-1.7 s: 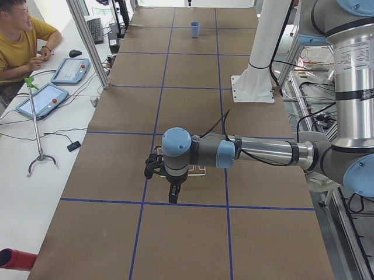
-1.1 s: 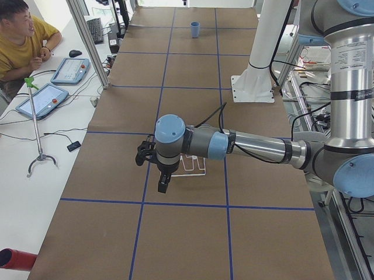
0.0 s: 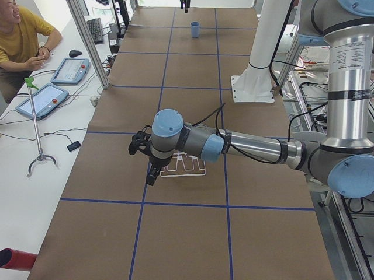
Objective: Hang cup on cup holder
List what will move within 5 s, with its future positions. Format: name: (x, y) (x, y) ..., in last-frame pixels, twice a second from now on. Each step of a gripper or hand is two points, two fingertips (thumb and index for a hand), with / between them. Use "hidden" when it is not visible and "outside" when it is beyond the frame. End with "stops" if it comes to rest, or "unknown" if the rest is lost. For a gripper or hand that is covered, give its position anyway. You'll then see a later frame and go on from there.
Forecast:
light blue cup: (195, 30) (195, 30) (195, 30) (195, 30) (195, 30) (193, 29) (186, 23) (179, 16) (176, 10) (181, 7) (190, 7)
robot's left gripper: (152, 182)/(161, 164) (151, 182)/(161, 164) (151, 182)/(161, 164) (151, 182)/(161, 163) (151, 182)/(161, 163) (150, 180)/(160, 162) (143, 166)/(155, 149) (138, 132)/(149, 116) (150, 96)/(157, 79) (168, 68)/(171, 50) (186, 47)/(185, 29)
robot's right gripper: (186, 14)/(182, 10) (196, 18)/(192, 14) (196, 21)/(192, 17) (194, 25)/(190, 21) (194, 27)/(192, 26) (191, 25)/(191, 25) (181, 18)/(181, 18) (172, 14)/(172, 13) (174, 8)/(174, 8) (180, 4)/(179, 4) (187, 7)/(187, 8)

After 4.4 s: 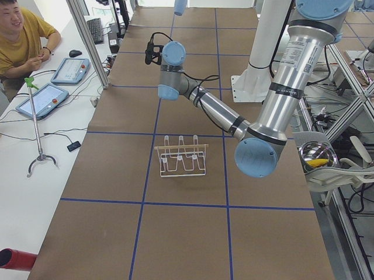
light blue cup: (180, 6) (189, 7) (198, 8) (205, 13) (211, 19) (211, 20) (211, 21) (211, 21) (211, 22) stops
robot's left gripper: (166, 72)/(169, 53) (183, 50)/(183, 31) (198, 37)/(196, 20) (205, 34)/(202, 18) (206, 35)/(203, 18) (208, 36)/(205, 20) (210, 37)/(207, 21) (211, 36)/(208, 21) stops
robot's right gripper: (179, 4)/(179, 4) (186, 6)/(185, 7) (194, 12)/(194, 12) (203, 20)/(202, 21) (207, 26)/(206, 27) (206, 26)/(206, 27) (205, 27)/(205, 27) (206, 28)/(205, 28) (207, 28)/(206, 29) (211, 24)/(203, 34) (205, 25)/(197, 34)

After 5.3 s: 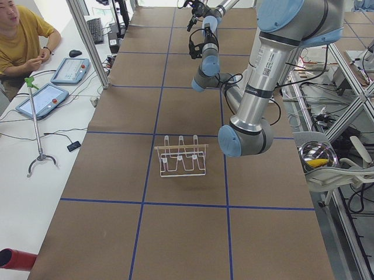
light blue cup: (210, 25) (204, 32) (198, 42) (193, 54) (188, 65) (180, 82) (173, 100) (167, 113) (163, 120) (159, 126) (160, 130)
hand on the left: (41, 57)/(43, 59) (40, 57)/(42, 59) (40, 57)/(42, 60) (40, 57)/(42, 60) (40, 57)/(41, 60) (34, 44)/(34, 42) (28, 30)/(26, 24) (25, 22)/(23, 14) (26, 22)/(25, 15) (27, 22)/(26, 16) (34, 38)/(35, 37)
robot's left gripper: (209, 37)/(208, 25) (204, 43)/(204, 31) (191, 47)/(192, 35) (189, 53)/(191, 40) (188, 67)/(191, 56) (184, 85)/(189, 76) (172, 102)/(178, 94) (160, 113)/(167, 105) (152, 120)/(159, 111) (153, 126)/(160, 117) (156, 130)/(161, 121)
robot's right gripper: (194, 25)/(188, 32) (178, 18)/(176, 20) (176, 15)/(174, 12) (181, 12)/(178, 7) (187, 8)/(184, 2) stops

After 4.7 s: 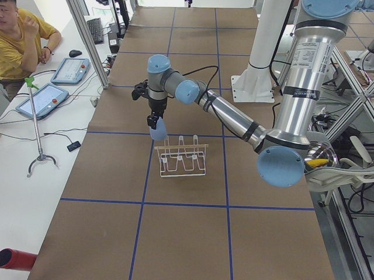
light blue cup: (158, 129) (161, 131) (161, 134) (160, 137) (160, 140) (160, 142) (161, 144) (162, 144) hidden hidden hidden
hand on the left: (27, 22)/(27, 16) (40, 51)/(42, 53) (41, 56)/(44, 59) stops
robot's left gripper: (154, 129)/(160, 119) (157, 131)/(163, 121) (158, 132)/(164, 123) (157, 135)/(163, 126) (156, 140)/(161, 130) (156, 143)/(161, 133) (155, 143)/(161, 131) (150, 136)/(157, 123) (133, 150)/(144, 136) (132, 187)/(143, 170) (140, 200)/(149, 182)

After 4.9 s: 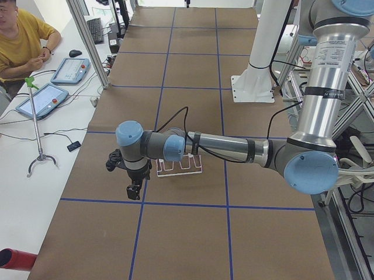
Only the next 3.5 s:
robot's left gripper: (138, 198)/(147, 180) (147, 201)/(156, 182) (155, 199)/(164, 180) stops

